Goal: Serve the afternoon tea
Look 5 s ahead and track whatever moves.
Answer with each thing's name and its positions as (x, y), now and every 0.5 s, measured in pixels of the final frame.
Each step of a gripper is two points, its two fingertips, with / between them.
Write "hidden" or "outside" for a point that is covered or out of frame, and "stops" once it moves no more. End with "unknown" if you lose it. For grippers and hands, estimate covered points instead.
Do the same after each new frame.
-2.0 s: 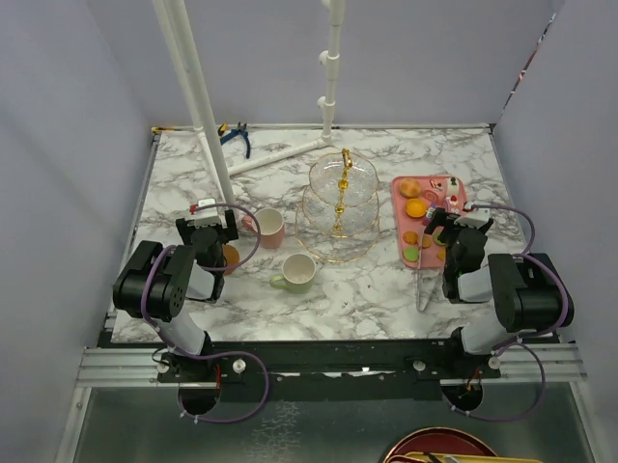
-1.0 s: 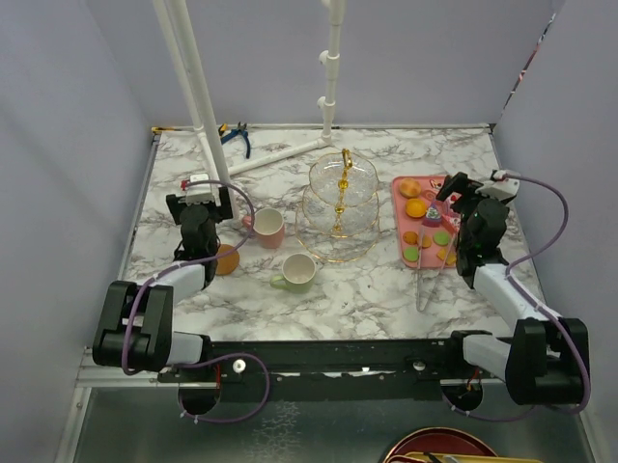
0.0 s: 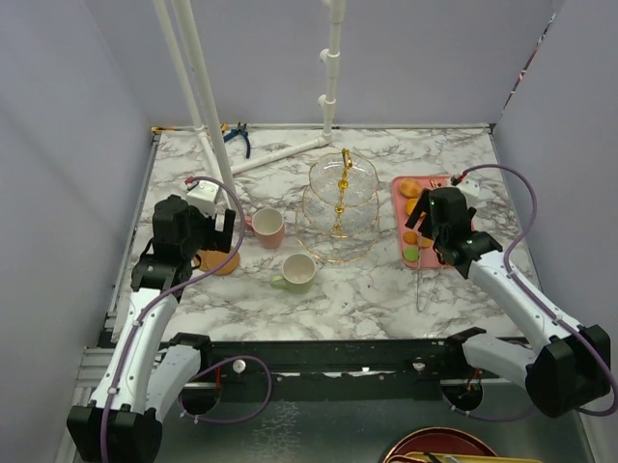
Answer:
metal tongs with pink tips: (429, 262) (429, 262) hidden hidden (372, 270) (351, 292) (337, 289) (334, 282) (329, 273) stops
robot's left gripper: (194, 217)/(230, 228) (210, 210)/(242, 225) (234, 215)/(263, 235) (256, 218)/(279, 244) (275, 220)/(290, 254) (302, 241)/(306, 279) (296, 260)/(296, 285) (292, 288)/(292, 291) (292, 286)/(292, 289) (291, 292)/(291, 295) (287, 296)/(287, 298)
robot's right gripper: (415, 215)/(443, 226) (416, 243)/(434, 250) (420, 253)/(424, 254) (390, 228)/(391, 228) (354, 258)/(354, 258) (323, 282)/(323, 282) (306, 287)/(306, 287) (308, 291)/(308, 290) (304, 292)/(314, 269) (315, 276)/(331, 247) (308, 272)/(326, 244)

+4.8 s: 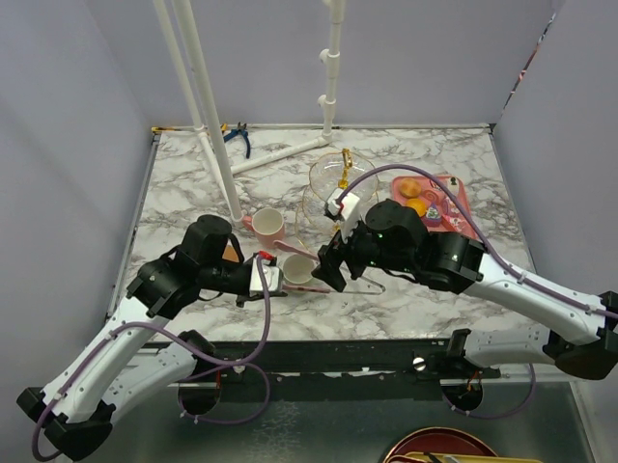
metal tongs with pink tips: (328, 274) (326, 275) (327, 271) (328, 268) (320, 264) (315, 264) (316, 272) (315, 280) (314, 287) (315, 251) (316, 224)
robot's left gripper: (289, 291)/(289, 294) (289, 294)/(288, 297) (288, 297)/(287, 299) (289, 296)/(289, 298) (284, 296)/(283, 299) (288, 278)/(284, 312) (292, 270)/(288, 302) (290, 287)/(289, 293) (290, 301)/(289, 301) (304, 283)/(304, 283) (305, 252)/(305, 253)
robot's right gripper: (313, 273)/(331, 245) (303, 273)/(318, 245) (308, 265)/(317, 248) (313, 253)/(314, 252) (312, 239)/(312, 238) (297, 251)/(297, 250) (298, 261)/(298, 261) (295, 267)/(295, 266) (283, 276)/(302, 239) (322, 267)/(340, 223) (326, 307)/(335, 264)

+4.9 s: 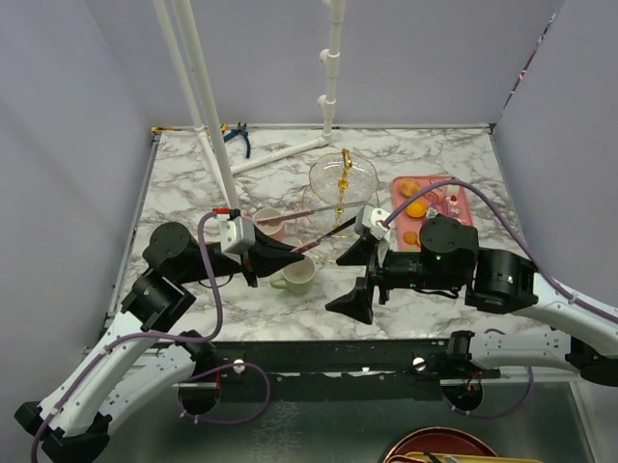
metal tongs with pink tips: (316, 223) (318, 231) (320, 238) (322, 246) (322, 241) (322, 231) (323, 211) (326, 217) (326, 229) (339, 230) (369, 216)
robot's left gripper: (305, 253)/(305, 254) (310, 259)/(310, 260) (307, 267)/(307, 268) (301, 272)/(301, 273) (302, 272)/(302, 273) (306, 250)/(306, 251) (310, 240)/(310, 241) (309, 247)/(309, 248) (306, 260)/(306, 261) (307, 261)/(306, 262) (307, 227)/(306, 282)
robot's right gripper: (326, 305)/(335, 263) (316, 286)/(327, 240) (307, 270)/(322, 220) (296, 273)/(304, 218) (298, 279)/(303, 222) (312, 281)/(316, 222) (316, 276)/(321, 216) (307, 258)/(320, 203) (299, 258)/(311, 203) (296, 253)/(300, 224) (314, 229)/(323, 205)

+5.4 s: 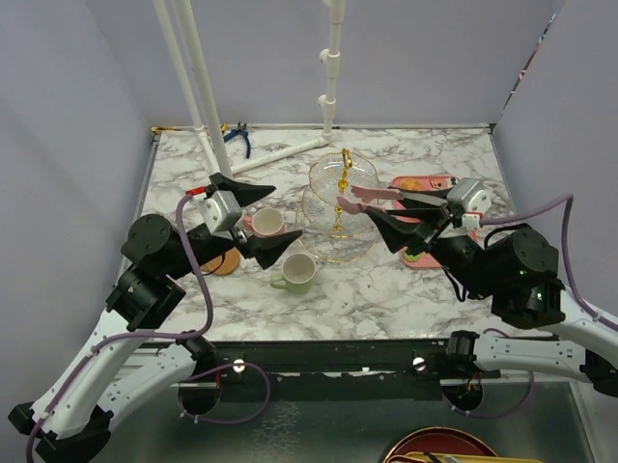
metal tongs with pink tips: (394, 204) hidden hidden hidden (444, 188) (442, 189) (442, 189) (443, 189) (446, 187) (425, 185) (406, 196)
pink donut: hidden hidden hidden (430, 197) (430, 197) (430, 197) (430, 197) (430, 195) (432, 191) (404, 197) (381, 208)
robot's left gripper: (278, 188)/(303, 228) (269, 190)/(299, 221) (275, 188)/(304, 218) (281, 179)/(312, 206) (277, 180)/(309, 203) (269, 176)/(303, 199) stops
robot's right gripper: (366, 206)/(384, 188) (386, 205)/(409, 196) (404, 170)/(423, 168) (441, 167)/(457, 169) (440, 168)/(462, 172) (431, 170)/(454, 171) (433, 170)/(455, 171) (435, 172)/(448, 172) (442, 168)/(455, 169) (416, 179)/(428, 179) (392, 192)/(403, 191)

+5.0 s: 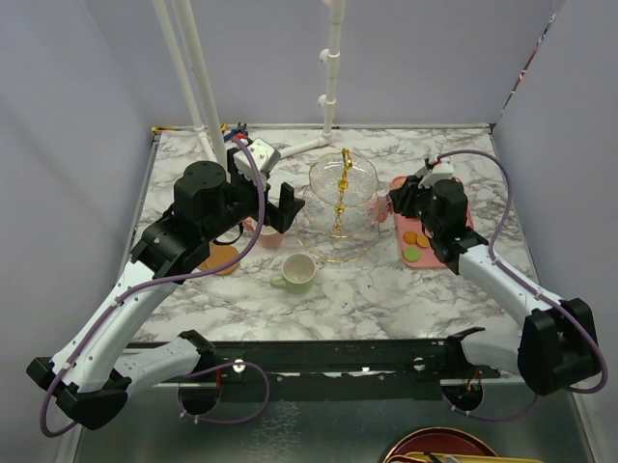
metal tongs with pink tips: (406, 196) (402, 198) (399, 199) (397, 200) (397, 201) (396, 202) (400, 198) (405, 193) (433, 187) (468, 182) (471, 178)
pink donut: (380, 208) (376, 211) (371, 214) (369, 216) (368, 218) (367, 219) (360, 215) (352, 209) stops
robot's right gripper: (392, 192)/(403, 192) (382, 197)/(393, 197) (380, 199)/(391, 198) (378, 201)/(392, 199) (377, 202)/(392, 200) (376, 203)/(393, 201) (378, 204)/(395, 201) (389, 199)/(407, 197) (430, 184)/(450, 190) (466, 176)/(486, 186) (464, 176)/(484, 185)

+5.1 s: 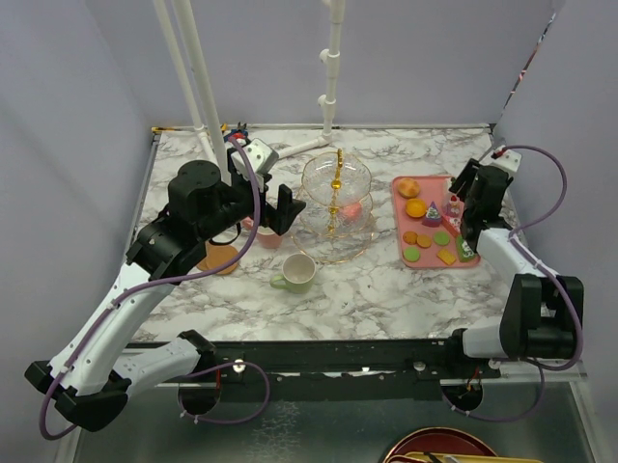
metal tongs with pink tips: (471, 177) (470, 179) (475, 209) (476, 209) (477, 209) (477, 209) (479, 209) (478, 208) (471, 200) (457, 180) (448, 169)
robot's left gripper: (273, 177)/(305, 202) (272, 175)/(305, 201) (272, 175)/(304, 201) (272, 175)/(304, 201) (273, 175)/(305, 202) (271, 175)/(303, 202) (269, 175)/(301, 202) (269, 175)/(302, 202) (272, 176)/(304, 203) (301, 187)/(326, 214) (353, 204)/(368, 232)
robot's right gripper: (463, 177)/(484, 186) (464, 173)/(481, 180) (492, 154)/(505, 163) (474, 189)/(486, 196) (464, 210)/(475, 217) (463, 211)/(473, 218) (469, 207)/(472, 209) (466, 212)/(470, 214) (480, 199)/(481, 199) (461, 160)/(462, 161) (428, 166)/(428, 166)

